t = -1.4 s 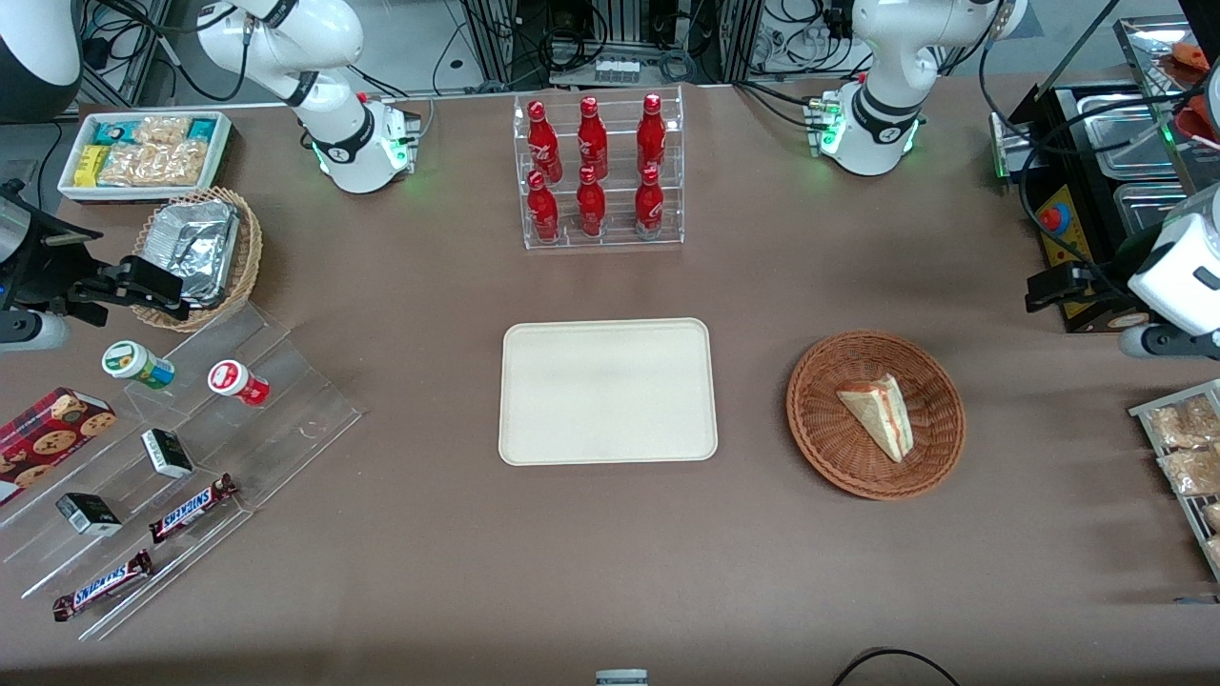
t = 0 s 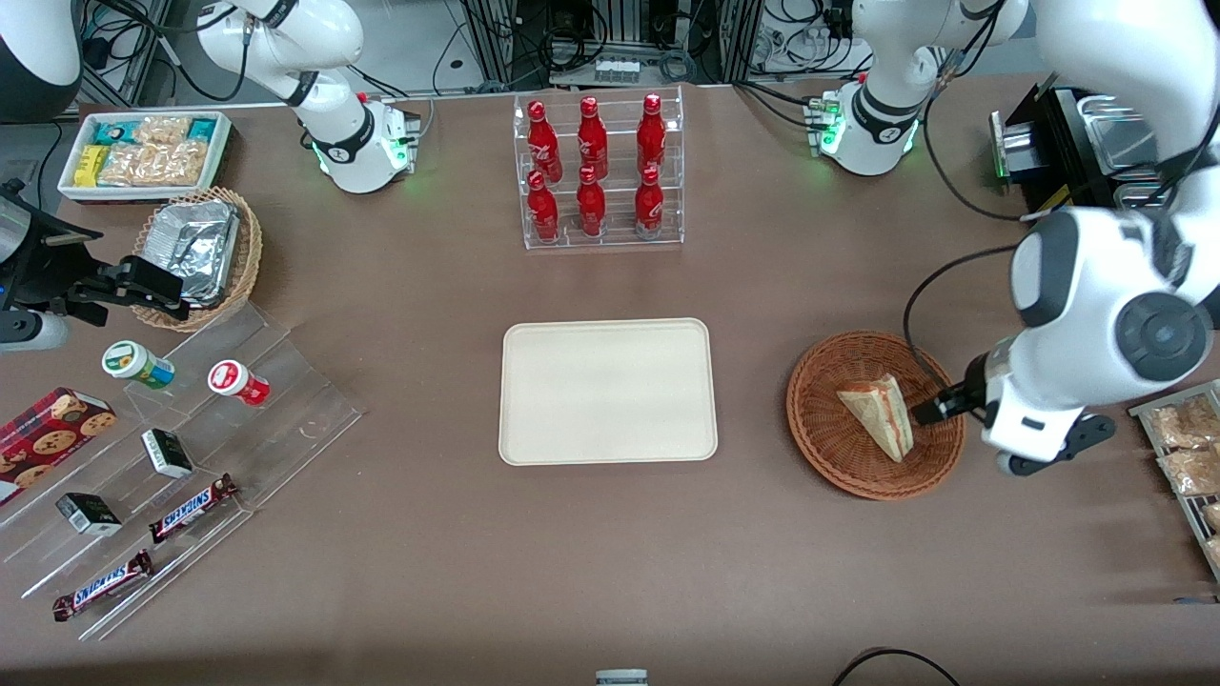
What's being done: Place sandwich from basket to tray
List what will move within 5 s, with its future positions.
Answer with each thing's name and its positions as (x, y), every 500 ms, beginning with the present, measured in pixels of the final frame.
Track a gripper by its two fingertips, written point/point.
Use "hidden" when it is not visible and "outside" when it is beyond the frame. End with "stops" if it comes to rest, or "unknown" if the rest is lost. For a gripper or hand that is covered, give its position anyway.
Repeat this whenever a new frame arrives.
triangular sandwich: (879, 414) (879, 414) (879, 414) (879, 414) (854, 412) (817, 410) (780, 408) (713, 393) (663, 378) (649, 374) (646, 373)
gripper: (921, 413)/(977, 385) (903, 439)/(941, 399) (878, 422)/(915, 384) (870, 419)/(907, 383) (868, 412)/(894, 387) (880, 400)/(892, 390) (796, 387)/(805, 383) (713, 373)/(722, 371) (660, 360)/(669, 359) (645, 354)/(653, 353) (632, 359)/(666, 354)

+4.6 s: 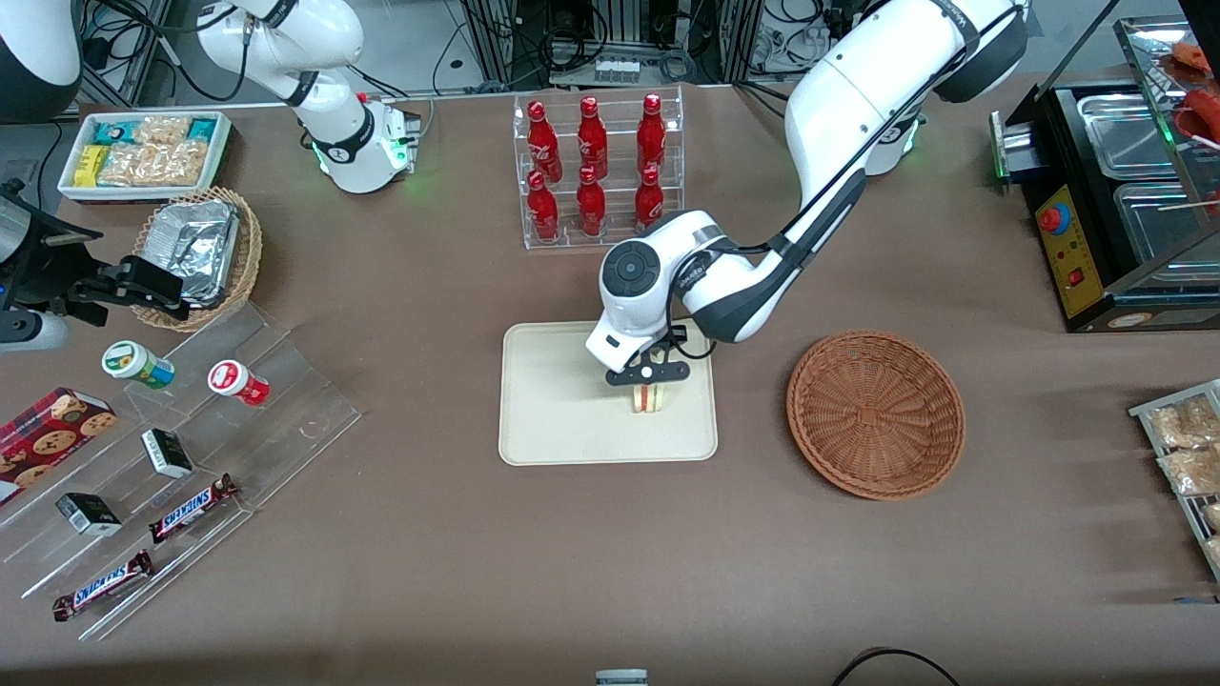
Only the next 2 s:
gripper: (644, 354)/(652, 353) (630, 363)/(671, 357) (697, 375)/(755, 354) (818, 354)/(883, 328) (931, 334)/(1004, 313)

